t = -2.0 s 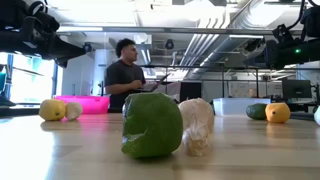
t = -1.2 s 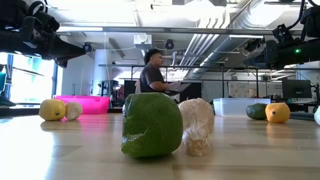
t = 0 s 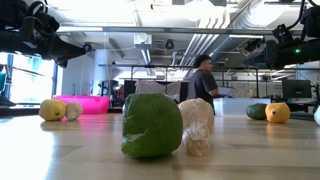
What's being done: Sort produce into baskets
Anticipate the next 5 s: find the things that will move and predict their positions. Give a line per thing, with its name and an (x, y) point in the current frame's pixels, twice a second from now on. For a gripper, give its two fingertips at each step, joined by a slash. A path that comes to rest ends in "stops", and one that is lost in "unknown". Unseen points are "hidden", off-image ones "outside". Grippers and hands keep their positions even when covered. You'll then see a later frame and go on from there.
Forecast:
robot's left gripper: (85, 52)/(85, 52) (85, 52)/(85, 52) (85, 52)/(85, 52) (85, 52)/(85, 52) (85, 52)/(85, 52) (86, 49)/(86, 49) (86, 49)/(86, 49) (86, 49)/(86, 49) (87, 46)/(87, 46) stops
robot's right gripper: (244, 64)/(244, 64) (244, 64)/(244, 64) (244, 64)/(244, 64) (243, 56)/(243, 56) (243, 40)/(243, 40) (233, 50)/(233, 53) (224, 63)/(225, 69) (210, 71)/(211, 77) (201, 83)/(202, 89) (189, 91)/(189, 96) (171, 72)/(173, 76)

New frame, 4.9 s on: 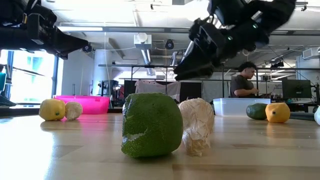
small green lime: hidden hidden hidden hidden hidden hidden hidden hidden (187, 77) (205, 85) (223, 92)
robot's left gripper: (88, 43)/(88, 43) (88, 45)/(88, 45) (87, 53)/(87, 53) (88, 52)/(88, 52) (87, 55)/(87, 55) (87, 55)/(87, 55) (87, 55)/(87, 55) (89, 52)/(89, 52) stops
robot's right gripper: (174, 74)/(175, 80) (148, 70)/(152, 73) (144, 75)/(144, 75) (151, 79)/(151, 80) (160, 85)/(154, 87) (162, 110)/(153, 108) (162, 119)/(154, 117) (156, 94)/(154, 95) (192, 77)/(193, 78) (217, 80)/(221, 80) (224, 95)/(229, 95)

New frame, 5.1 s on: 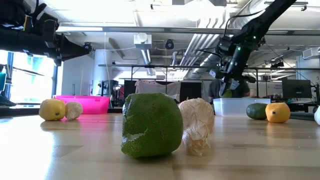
robot's left gripper: (89, 52)/(89, 52) (89, 52)/(89, 52) (89, 52)/(89, 52) (89, 52)/(89, 52) (89, 53)/(89, 53) (91, 58)/(91, 58) (91, 58)/(91, 58) (91, 58)/(91, 58) (91, 58)/(91, 58) (91, 58)/(91, 58) (91, 63)/(91, 63)
robot's right gripper: (222, 96)/(228, 96) (221, 108)/(227, 108) (221, 109)/(229, 109) (217, 100)/(226, 100) (214, 85)/(215, 85) (195, 63)/(195, 63) (189, 65)/(189, 65) (207, 76)/(208, 76) (232, 84)/(237, 85) (252, 99)/(260, 96) (253, 108)/(263, 103)

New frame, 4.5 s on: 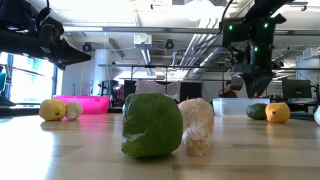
dark green avocado: (258, 111) (257, 111) (257, 111) (255, 111) (252, 110) (227, 78) (230, 89) (230, 95) (234, 105) (234, 109) (234, 109)
robot's right gripper: (252, 99)/(260, 96) (253, 108)/(263, 103) (251, 108)/(262, 105) (253, 114)/(261, 110) (251, 115)/(257, 113) (224, 81)/(230, 82) (228, 92)/(233, 92) (228, 99)/(229, 98) (234, 107)/(233, 106) stops

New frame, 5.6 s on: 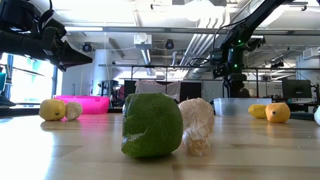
light green lime: hidden hidden hidden hidden hidden hidden hidden hidden hidden (170, 27) (171, 18)
robot's left gripper: (92, 61)/(92, 61) (93, 67)/(93, 67) (101, 60)/(101, 60) (118, 65)/(118, 65) (136, 82)/(136, 82) (133, 100)/(136, 102) (134, 108)/(137, 110) (137, 107)/(139, 108) (158, 75)/(158, 72) (168, 41)/(167, 37) (171, 22)/(170, 18)
robot's right gripper: (232, 102)/(230, 102) (216, 90)/(216, 90) (204, 78)/(204, 78) (200, 74)/(200, 74) (198, 72)/(198, 72) (198, 74)/(198, 74) (198, 74)/(198, 74) (197, 73)/(197, 73) (191, 53)/(191, 53) (186, 26)/(187, 30) (178, 3)/(182, 14)

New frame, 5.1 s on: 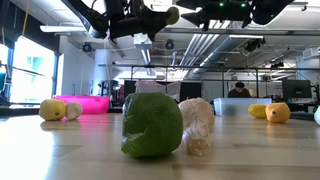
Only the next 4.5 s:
light green lime: (172, 15) (174, 15) (174, 15) (174, 15) (174, 15) (174, 17) (181, 25) (203, 50) (230, 85) (229, 100)
robot's left gripper: (172, 19)/(171, 16) (174, 19)/(173, 15) (174, 18)/(173, 15) (174, 19)/(173, 15) (174, 18)/(173, 14) (174, 21)/(173, 15) (173, 39)/(173, 34) (167, 52)/(168, 48) (165, 57)/(166, 53) (164, 57)/(165, 54)
robot's right gripper: (176, 4)/(179, 15) (170, 4)/(173, 13) (170, 6)/(172, 10) (169, 6)/(172, 13) (169, 5)/(171, 12) (170, 8)/(171, 12) (173, 17)/(175, 20) (204, 54)/(208, 55) (224, 86)/(229, 86) (225, 99)/(229, 98)

